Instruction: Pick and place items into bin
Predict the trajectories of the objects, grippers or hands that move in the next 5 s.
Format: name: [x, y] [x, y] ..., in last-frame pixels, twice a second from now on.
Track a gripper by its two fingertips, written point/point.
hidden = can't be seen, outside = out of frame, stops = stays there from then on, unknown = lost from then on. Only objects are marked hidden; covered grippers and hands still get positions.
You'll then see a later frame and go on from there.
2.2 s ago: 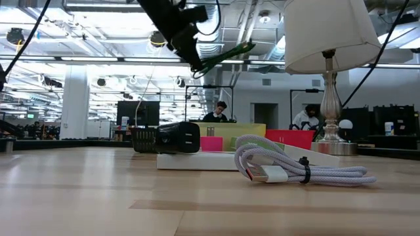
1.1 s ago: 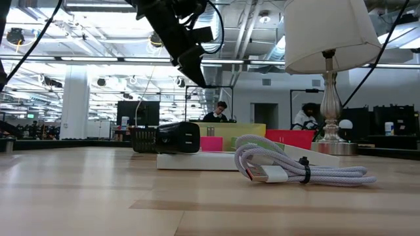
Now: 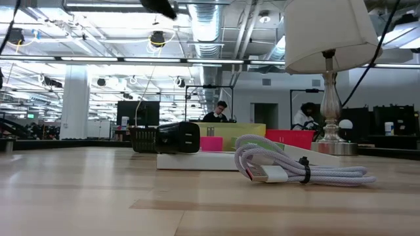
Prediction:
lavender braided USB cable: [300, 166] [300, 166] [300, 166] [300, 166] [300, 166] [300, 166] [300, 166] [299, 166] [303, 133] [308, 92] [246, 74]
robot's left gripper: [176, 18]/[173, 14] outside outside outside outside outside outside outside outside outside outside
robot's right gripper: outside [319, 34]/[320, 42] [309, 78]/[303, 88] [308, 101]/[297, 110] [312, 154]/[300, 154] [305, 156]/[291, 156] [306, 157]/[292, 156] [322, 196]/[315, 188] [322, 167]/[320, 167] [304, 103]/[303, 105] [238, 79]/[238, 80]

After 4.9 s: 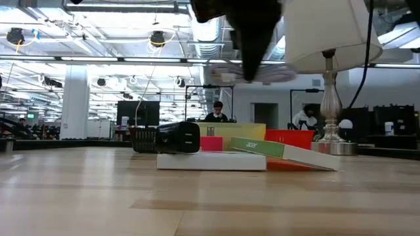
lavender braided USB cable: [251, 73] [223, 81] [224, 93] [223, 93] [222, 93] [223, 93] hidden hidden hidden hidden hidden
robot's left gripper: outside outside [87, 1]/outside [87, 1]/outside [87, 1]/outside [87, 1]/outside [87, 2]/outside [86, 3]/outside [85, 3]/outside [85, 4]/outside [81, 7]/outside
robot's right gripper: [250, 80]/[250, 81] [222, 87]/[223, 87] [225, 97]/[227, 98] [220, 96]/[221, 97] [221, 96]/[223, 97] [221, 96]/[223, 97] [219, 95]/[223, 97] [219, 94]/[225, 97] [246, 92]/[250, 94] [248, 75]/[254, 79] [266, 42]/[279, 46]

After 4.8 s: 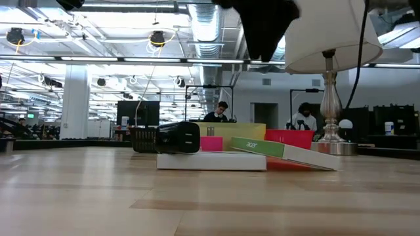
robot's left gripper: [81, 7]/outside [81, 7]/outside [81, 7]/outside [89, 9]/[82, 2] [106, 11]/[99, 4] [118, 4]/outside [129, 18]/[121, 7] [132, 63]/[117, 60] [152, 72]/[136, 68] [174, 65]/[151, 58] [184, 68]/[165, 62]
robot's right gripper: [257, 59]/[267, 62] [265, 47]/[282, 53] [187, 61]/[212, 71] [160, 32]/[186, 48] [215, 15]/[229, 32] outside outside/[342, 1] [357, 25]/[350, 35] [372, 27]/[360, 38] [374, 27]/[361, 38] [376, 30]/[364, 41]

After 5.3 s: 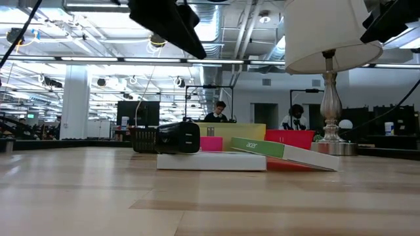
robot's left gripper: [204, 57]/[195, 50] [193, 79]/[180, 70] [187, 93]/[170, 85] [182, 119]/[160, 112] [184, 116]/[161, 111] [183, 115]/[154, 112] [187, 113]/[157, 111] [189, 113]/[159, 111] [191, 113]/[162, 114] [189, 123]/[159, 124] [189, 126]/[157, 127]
robot's right gripper: [376, 30]/[364, 41] [377, 31]/[364, 41] [378, 47]/[366, 55] [378, 46]/[366, 55] [379, 47]/[367, 55] [379, 46]/[367, 55] [382, 46]/[369, 56] stops

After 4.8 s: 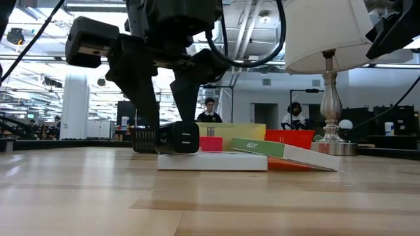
black USB wall charger: [177, 138] [177, 138] [177, 138] [177, 138] [176, 138] [171, 138] [171, 109] [169, 88] [167, 102] [165, 109] [167, 109]
robot's left gripper: [188, 126]/[157, 127] [189, 126]/[158, 127] [190, 126]/[159, 127] [189, 142]/[158, 141] [185, 142]/[163, 141] [179, 141]/[157, 140] [179, 112]/[160, 111] [175, 92]/[163, 92] [170, 103]/[163, 104] [166, 111]/[163, 111] [169, 111]/[166, 111]

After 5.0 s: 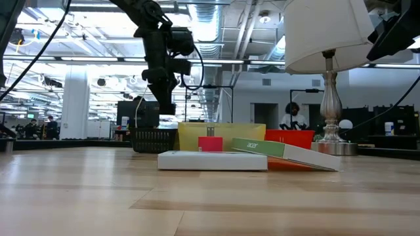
robot's left gripper: [169, 111]/[166, 111] [166, 114]/[163, 115] [153, 126]/[148, 128] [159, 122]/[150, 126] [165, 118]/[150, 122] [176, 110]/[155, 116] [191, 105]/[170, 113] [198, 102]/[177, 110] [208, 84]/[189, 93] [220, 90]/[200, 95] [221, 99]/[201, 104]
robot's right gripper: [382, 50]/[371, 59] [382, 49]/[371, 59] [382, 49]/[370, 59] [382, 49]/[370, 59] [382, 49]/[371, 59] [382, 49]/[371, 59] [381, 49]/[371, 59] [382, 49]/[371, 59] [382, 50]/[372, 60] [387, 53]/[376, 63] [389, 58]/[378, 66]

